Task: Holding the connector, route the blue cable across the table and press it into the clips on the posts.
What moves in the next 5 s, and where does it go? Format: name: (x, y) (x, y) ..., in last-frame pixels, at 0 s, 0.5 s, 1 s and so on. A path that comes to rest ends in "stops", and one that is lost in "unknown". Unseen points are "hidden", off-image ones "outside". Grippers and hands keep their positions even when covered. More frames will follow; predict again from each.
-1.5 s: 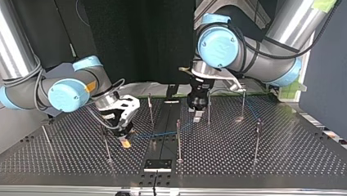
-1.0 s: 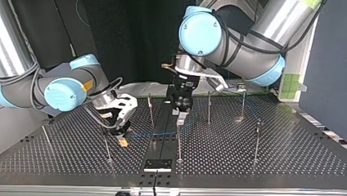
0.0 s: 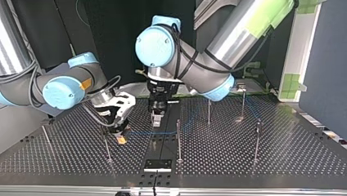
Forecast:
robot's left gripper: (156, 120) (153, 128) (154, 138) (158, 136) (157, 137) (159, 137) (161, 126) (162, 116) (162, 109) (165, 103) (165, 92)
robot's right gripper: (126, 135) (125, 135) (125, 135) (125, 135) (126, 135) (125, 135) (128, 131) (129, 118) (128, 113) (128, 105) (129, 97)

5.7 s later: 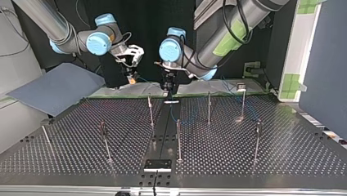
blue cable with connector: (197, 105) (197, 106) (196, 106) (196, 107) (195, 108) (194, 108) (193, 108) (192, 109) stops
robot's left gripper: (165, 95) (166, 93) (161, 98) (162, 101) (164, 108) (165, 113) (164, 106) (158, 92) (138, 89) (134, 90) (133, 92)
robot's right gripper: (134, 78) (131, 84) (127, 88) (125, 92) (123, 97) (118, 99) (116, 98) (110, 99) (107, 99) (103, 101) (104, 101)

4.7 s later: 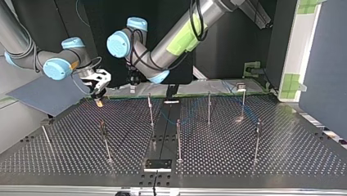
blue cable with connector: (190, 109) (190, 109) (190, 109) (190, 109) (190, 109) (187, 111) (183, 112) (181, 113) (179, 114) stops
robot's left gripper: (133, 89) (134, 94) (137, 101) (132, 104) (137, 101) (130, 103) (120, 109) (116, 117) (114, 123) (121, 132) (128, 138)
robot's right gripper: (104, 101) (105, 101) (106, 100) (107, 100) (106, 101) (95, 111) (83, 117) (81, 118) (75, 122) (77, 125) (75, 132)

